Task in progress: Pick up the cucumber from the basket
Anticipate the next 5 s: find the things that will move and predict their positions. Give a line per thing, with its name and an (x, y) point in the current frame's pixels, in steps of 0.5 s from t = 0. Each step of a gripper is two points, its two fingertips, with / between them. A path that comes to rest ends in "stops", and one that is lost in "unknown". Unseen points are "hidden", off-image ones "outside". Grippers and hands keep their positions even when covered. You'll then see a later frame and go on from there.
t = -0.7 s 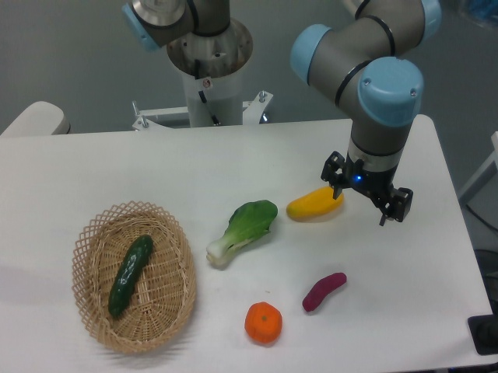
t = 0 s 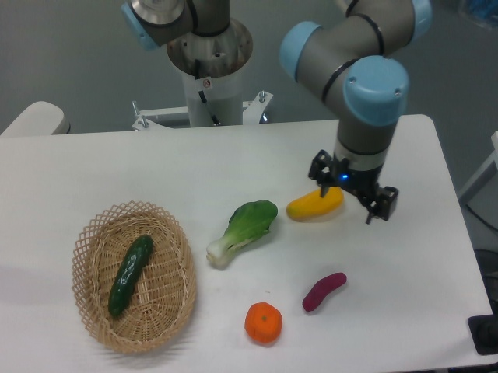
dark green cucumber: (130, 275) (130, 275) (130, 275) (130, 275) (130, 275) (130, 275) (130, 275) (130, 276) (133, 283) (167, 286) (252, 270)
gripper: (371, 218)/(328, 194) (307, 223)/(265, 201) (217, 231)/(173, 219) (178, 256)/(135, 247) (165, 259)/(125, 247) (157, 266)/(118, 254) (153, 269)/(115, 257) (142, 271)/(128, 266) (138, 274)/(129, 271) (160, 284)/(150, 281) (277, 253)/(266, 249)

